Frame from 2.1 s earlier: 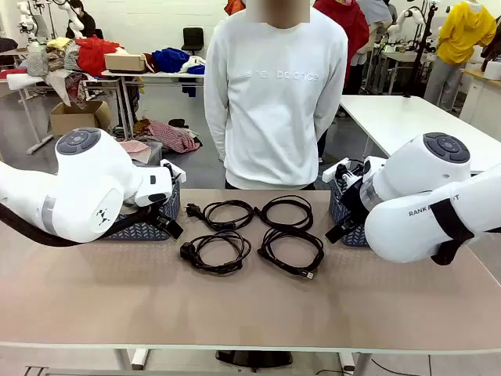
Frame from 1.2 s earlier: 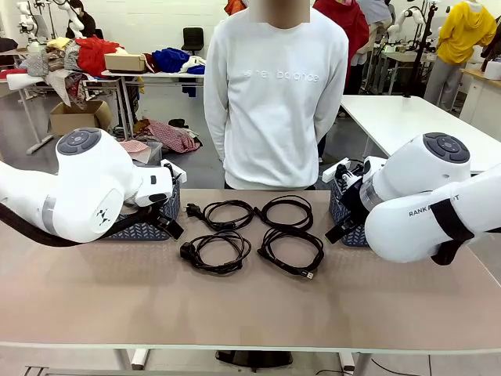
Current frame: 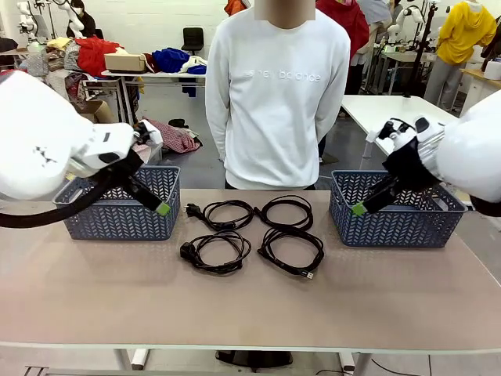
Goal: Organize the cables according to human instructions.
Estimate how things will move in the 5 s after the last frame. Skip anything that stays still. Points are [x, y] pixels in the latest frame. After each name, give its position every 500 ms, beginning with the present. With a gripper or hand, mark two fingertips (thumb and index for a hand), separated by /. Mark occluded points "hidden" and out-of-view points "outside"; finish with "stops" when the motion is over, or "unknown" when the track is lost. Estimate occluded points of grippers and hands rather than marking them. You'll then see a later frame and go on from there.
hand on the left: outside outside outside outside [214, 188]/[207, 197] [168, 154]/[160, 162] [153, 166]/[139, 184] [153, 167]/[139, 186] stops
robot's left gripper: [165, 211]/[148, 193] [149, 200]/[134, 184] [143, 200]/[128, 184] [144, 200]/[129, 184] [144, 200]/[130, 184] [144, 200]/[130, 184] [144, 200]/[130, 184] [144, 200]/[130, 184] [157, 210]/[147, 190] [191, 227]/[187, 204] [195, 240]/[196, 216]
robot's right gripper: [372, 193]/[356, 210] [382, 186]/[368, 202] stops

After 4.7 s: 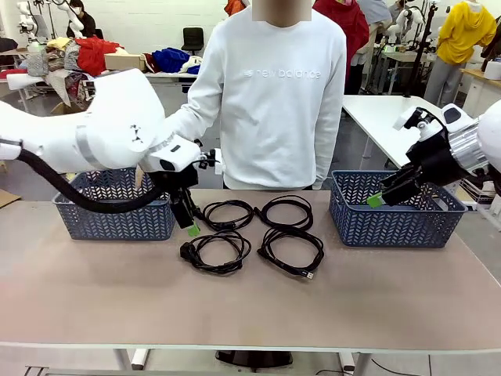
coiled black power cable: [216, 252] [216, 252] [216, 252] [216, 252] [216, 252] [216, 252] [216, 252] [216, 252] [215, 252] [211, 247] [211, 225]
hand on the left: [150, 170]/[137, 190] [153, 169]/[141, 187] [156, 167]/[144, 185] [158, 166]/[146, 185] [156, 167]/[143, 186] [154, 167]/[141, 187] [153, 168]/[139, 187] [153, 168]/[140, 187] [154, 167]/[141, 187] [155, 167]/[142, 186] outside
robot's left gripper: [195, 233]/[194, 210] [194, 239]/[195, 215] [195, 241]/[196, 216] [198, 254]/[203, 229] [198, 266]/[206, 242] [202, 274]/[211, 250] [204, 281]/[213, 256] [204, 281]/[212, 260] [206, 278]/[210, 268] [209, 272]/[209, 271] [213, 269]/[214, 265]

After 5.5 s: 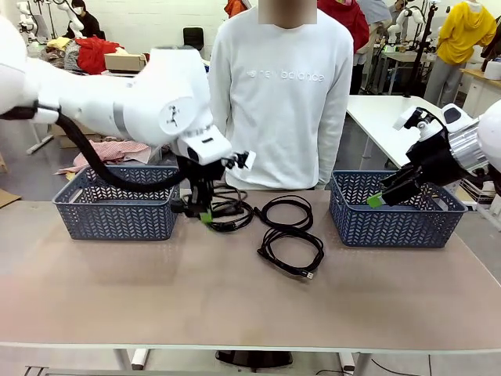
coiled black power cable: [210, 202] [187, 183] [180, 177] [170, 174] [144, 169] [130, 172] [133, 174] [134, 189] [133, 206] [133, 213] [133, 213]
robot's left gripper: [210, 223]/[212, 219] [185, 195]/[186, 191] [180, 190]/[181, 186] [180, 192]/[181, 188] [147, 180]/[147, 177] [132, 186]/[132, 182] [137, 187]/[138, 183] [136, 191]/[137, 180] [133, 193]/[136, 174] stops

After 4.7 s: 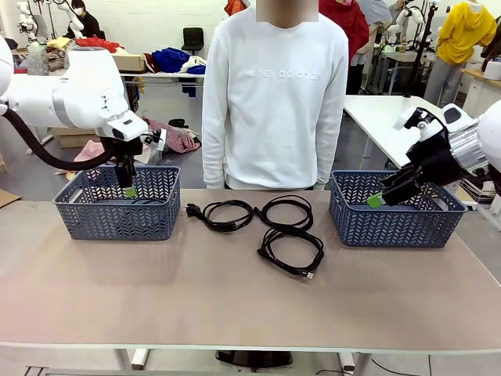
hand on the right: outside outside outside outside outside outside outside [316, 175]/[323, 182] [361, 152]/[376, 164] stops
robot's left gripper: [131, 195]/[134, 176] [132, 196]/[135, 177] [154, 189]/[155, 170] [174, 202]/[173, 183] [177, 224]/[175, 202] stops

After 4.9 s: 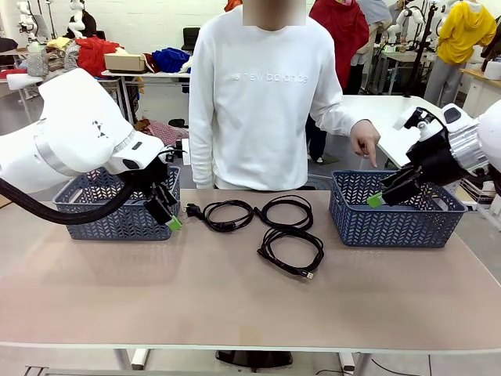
robot's right gripper: [383, 187]/[370, 202] [362, 193]/[350, 212] [332, 207]/[320, 228] [318, 226]/[307, 248] [318, 227]/[307, 249] [310, 236]/[300, 258] [294, 251]/[283, 273] [290, 257]/[279, 278] [288, 258]/[277, 279] [284, 265]/[277, 278] [281, 269]/[278, 273]

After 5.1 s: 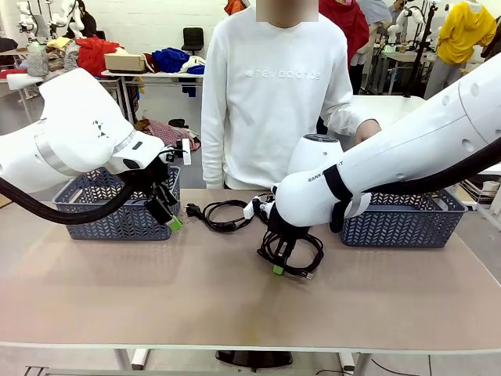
coiled black USB cable: [290, 252] [295, 239] [300, 227] [329, 197] [364, 170] [382, 164] [390, 174] [389, 181] [386, 202] [384, 215] [384, 215]
robot's right gripper: [280, 271]/[279, 272] [281, 272]/[280, 275] [296, 251]/[295, 254] [334, 213]/[334, 216] [367, 185]/[367, 188] [383, 180]/[383, 183] [392, 188]/[392, 191] [390, 194]/[391, 199] [390, 188]/[391, 202] [390, 183]/[391, 201] [390, 184]/[391, 202]

